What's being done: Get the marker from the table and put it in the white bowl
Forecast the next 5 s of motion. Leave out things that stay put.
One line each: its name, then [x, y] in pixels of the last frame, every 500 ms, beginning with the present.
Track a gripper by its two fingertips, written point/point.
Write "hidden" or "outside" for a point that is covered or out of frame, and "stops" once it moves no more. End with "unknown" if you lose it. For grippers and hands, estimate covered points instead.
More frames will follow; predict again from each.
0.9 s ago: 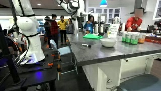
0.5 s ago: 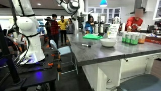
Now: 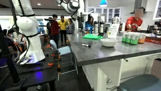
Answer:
black and white marker: [86, 45] [86, 45] [86, 45] [86, 45] [86, 45] [86, 45] [89, 43] [95, 37] [104, 36] [110, 36] [110, 36]
gripper: [81, 32]/[82, 32] [81, 32]/[82, 32] [81, 34]/[83, 33] [83, 43]/[85, 41] [83, 46]/[86, 44] [85, 46]/[86, 45] [88, 44]/[88, 43] [93, 36]/[94, 36] [102, 35]/[103, 35] [108, 37]/[109, 37] [107, 37]/[107, 37]

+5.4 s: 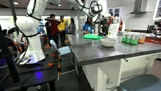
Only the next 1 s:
gripper: [105, 36]/[107, 35] [99, 31]/[101, 30] [91, 27]/[93, 28]

